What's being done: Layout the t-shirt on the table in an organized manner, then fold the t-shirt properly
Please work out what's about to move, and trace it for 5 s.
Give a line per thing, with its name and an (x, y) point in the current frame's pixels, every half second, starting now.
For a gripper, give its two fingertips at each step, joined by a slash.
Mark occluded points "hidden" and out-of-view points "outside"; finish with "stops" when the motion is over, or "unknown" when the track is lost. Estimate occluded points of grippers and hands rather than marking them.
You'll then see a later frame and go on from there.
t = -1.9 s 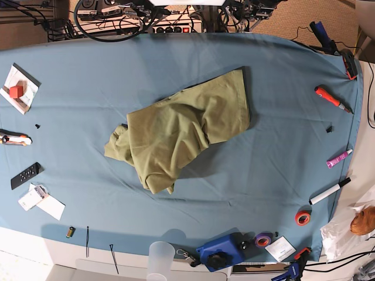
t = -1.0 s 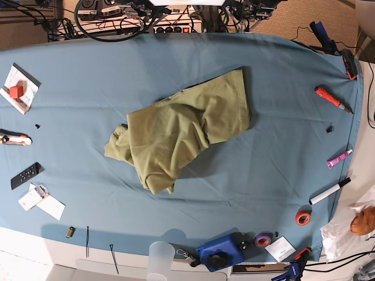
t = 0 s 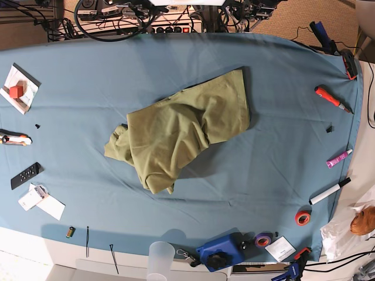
robot's left gripper: (236, 18)/(236, 18) (253, 5)/(253, 4) (270, 2)/(269, 2) outside (288, 1)/(288, 0) (309, 15)/(308, 15) (314, 38)/(313, 38) (315, 78)/(315, 78) (302, 105)/(301, 105) (286, 116)/(276, 113) (286, 117)/(274, 113)
robot's right gripper: (158, 0)/(158, 0) outside outside outside outside (105, 13)/(105, 13) (99, 34)/(99, 34) (93, 66)/(93, 67) (84, 105)/(83, 105) (71, 118)/(71, 118) (92, 121)/(77, 121)

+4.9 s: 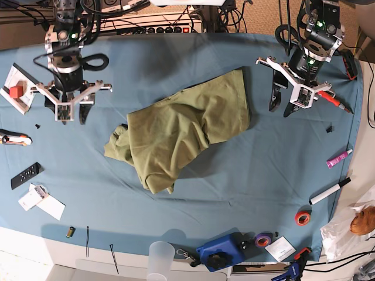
olive green t-shirt: (180, 128) (180, 128) (180, 128) (180, 128) (180, 128) (181, 131) (199, 138) (223, 144) stops
robot's left gripper: (286, 117)/(274, 113) (286, 117)/(274, 113) (257, 104)/(234, 88) (229, 88)/(211, 69) (237, 95)/(222, 81) (239, 100)/(238, 99) (283, 142)/(282, 141) (332, 149)/(331, 149) (330, 149)/(329, 149) (328, 148)/(326, 148) (327, 148)/(325, 147)
robot's right gripper: (85, 115)/(70, 116) (134, 114)/(121, 117) (107, 119)/(94, 121) (105, 119)/(92, 120) (104, 118)/(91, 120) (95, 122)/(81, 124) (87, 120)/(73, 122) (105, 112)/(91, 118) (121, 105)/(109, 113) (135, 116)/(125, 128) (145, 113)/(136, 126)

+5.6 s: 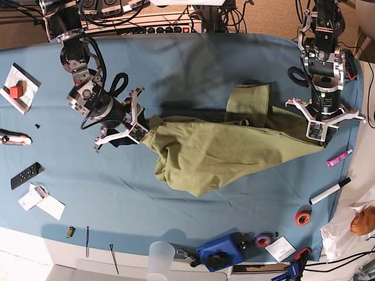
olive green t-shirt: (223, 144) (221, 148) (197, 171) (198, 207) (199, 243) (205, 244) (198, 239) (199, 213) (199, 179) (198, 141) (197, 139)
robot's left gripper: (326, 149)/(325, 148) (326, 149)/(325, 148) (325, 175)/(324, 175) (329, 234)/(328, 234) (340, 276)/(339, 276) (365, 273)/(363, 273) (366, 264)/(365, 264) outside outside outside outside
robot's right gripper: (142, 126)/(133, 137) (124, 164)/(123, 165) (74, 230)/(73, 230) (55, 246)/(54, 246) (42, 277)/(41, 277) (44, 270)/(43, 270) (28, 259)/(27, 259) (32, 235)/(31, 235) (10, 192)/(8, 192) outside outside

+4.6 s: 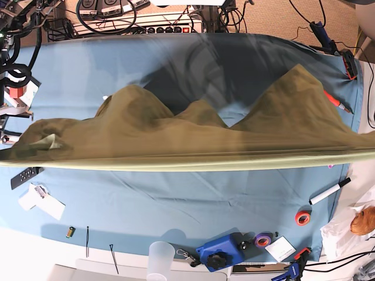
olive green t-shirt: (198, 133) (198, 143) (200, 154) (197, 143) (204, 155) (203, 168) (190, 173) (168, 168) (157, 165) stops
robot's left gripper: outside outside outside outside outside (374, 195)/(374, 195) (336, 227)/(336, 227) (333, 232)/(319, 231) (336, 235)/(322, 234) (336, 235)/(322, 234) (325, 216)/(314, 214)
robot's right gripper: outside outside outside outside (40, 198)/(40, 197) (48, 207)/(48, 207) (47, 210)/(47, 210) (49, 211)/(41, 210) (42, 213)/(34, 211) (40, 205)/(32, 203) (43, 210)/(35, 208)

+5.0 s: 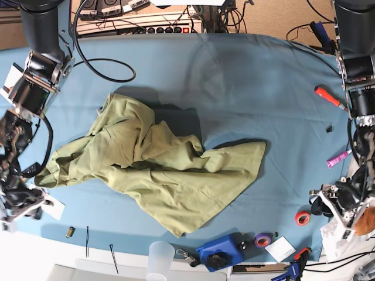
olive green t-shirt: (155, 165) (155, 165) (155, 165) (155, 165) (155, 165) (155, 165) (155, 165) (166, 167) (165, 151) (160, 129) (162, 114)
robot's left gripper: (325, 216)/(314, 214) (289, 157)/(280, 154) (249, 150)/(241, 141) (241, 156)/(235, 145) (242, 160)/(239, 155) (243, 159)/(242, 159) (242, 159)/(242, 158) (269, 165)/(268, 165) (278, 166)/(278, 166) (286, 119)/(285, 118) (282, 84)/(281, 83)
robot's right gripper: (43, 210)/(35, 208) (28, 160)/(21, 157) (15, 125)/(10, 121) (16, 123)/(11, 119) (26, 121)/(20, 118) (95, 111)/(86, 112) (134, 105)/(125, 106) (121, 120)/(121, 120) (46, 132)/(45, 132) (31, 83)/(30, 83) (33, 70)/(31, 70)

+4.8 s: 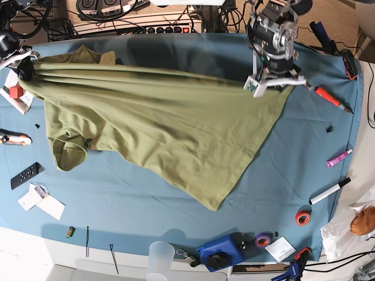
olive green t-shirt: (161, 117) (164, 110) (161, 107) (159, 104) (159, 104) (159, 104) (159, 104) (161, 107) (170, 114) (183, 124) (189, 128)
robot's left gripper: (283, 93)/(282, 93) (303, 83)/(291, 78) (293, 76)/(281, 69) (255, 163)/(240, 156) (246, 190)/(228, 180) (232, 194)/(217, 185) (237, 189)/(222, 180) (216, 180)/(215, 179) (271, 204)/(270, 203) (276, 194)/(265, 191) (297, 224)/(283, 221)
robot's right gripper: (33, 73)/(32, 73) (37, 61)/(30, 60) (37, 65)/(30, 64) (32, 77)/(25, 76) (31, 75)/(23, 74) (32, 76)/(21, 73) (32, 76)/(21, 73) (32, 77)/(21, 74) (29, 83)/(18, 81) (17, 106)/(6, 103) (58, 143)/(45, 149)

